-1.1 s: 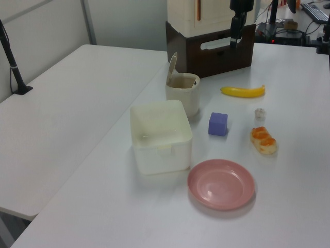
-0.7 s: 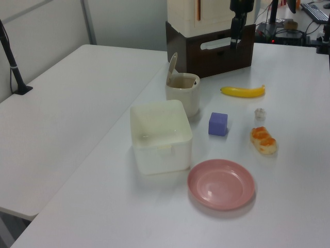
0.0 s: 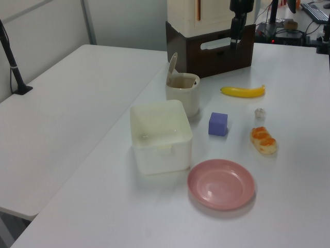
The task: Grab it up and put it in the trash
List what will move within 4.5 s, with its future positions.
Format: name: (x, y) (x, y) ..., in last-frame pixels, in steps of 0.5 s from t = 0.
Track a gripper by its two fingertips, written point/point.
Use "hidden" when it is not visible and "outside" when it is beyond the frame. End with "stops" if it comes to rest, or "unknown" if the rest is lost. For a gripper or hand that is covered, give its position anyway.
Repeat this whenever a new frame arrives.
crumpled white paper ball: (260, 113) (260, 113) (260, 113) (260, 113) (253, 107) (232, 86) (201, 56) hidden hidden hidden
gripper: (238, 40)/(233, 49) (237, 55)/(234, 65) (249, 93)/(251, 106) (256, 100)/(261, 112) (260, 110)/(262, 116) (233, 82)/(233, 84) (199, 63)/(198, 65) (194, 63)/(187, 73) (228, 41)/(220, 50) (237, 40)/(229, 49)

